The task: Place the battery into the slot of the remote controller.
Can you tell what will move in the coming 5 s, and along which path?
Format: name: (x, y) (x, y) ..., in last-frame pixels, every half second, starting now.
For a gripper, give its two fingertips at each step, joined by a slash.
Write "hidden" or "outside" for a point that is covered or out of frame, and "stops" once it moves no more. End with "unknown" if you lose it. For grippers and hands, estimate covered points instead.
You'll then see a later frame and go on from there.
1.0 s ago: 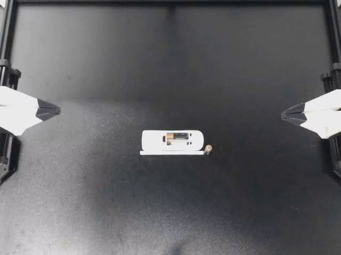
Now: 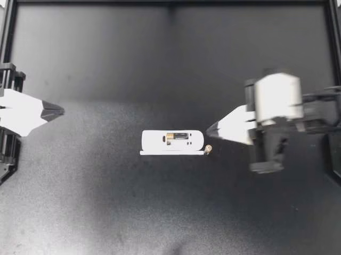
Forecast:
black and copper battery: (208, 150) (208, 150) (208, 150) (208, 150) (208, 150) hidden hidden hidden hidden (180, 139) (180, 140)
left gripper: (64, 110)/(64, 113) (66, 111)/(66, 114) (67, 113)/(67, 115) (68, 113)/(68, 116) (71, 114)/(71, 117) (86, 118)/(86, 120) (102, 122)/(102, 124) (120, 127)/(120, 130) (139, 133)/(139, 135) (154, 137)/(154, 140) (154, 137)/(154, 140)
right gripper: (206, 131)/(206, 133) (204, 133)/(204, 141) (202, 136)/(203, 150) (203, 140)/(204, 152) (204, 143)/(204, 152) (201, 142)/(201, 148) (197, 140)/(197, 145) (191, 138)/(192, 144) (185, 136)/(186, 143) (180, 135)/(182, 142) (181, 136)/(183, 143)

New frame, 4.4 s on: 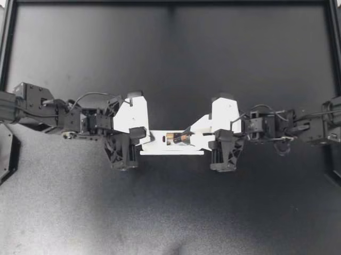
right gripper: (180, 135)/(182, 142) (181, 136)/(183, 142) (182, 136)/(183, 143) (182, 135)/(184, 144) (185, 132)/(187, 141) (194, 130)/(195, 133) (194, 130)/(195, 132) (191, 131)/(193, 134) (189, 133)/(190, 136) (187, 137)/(188, 140) (194, 141)/(196, 143)

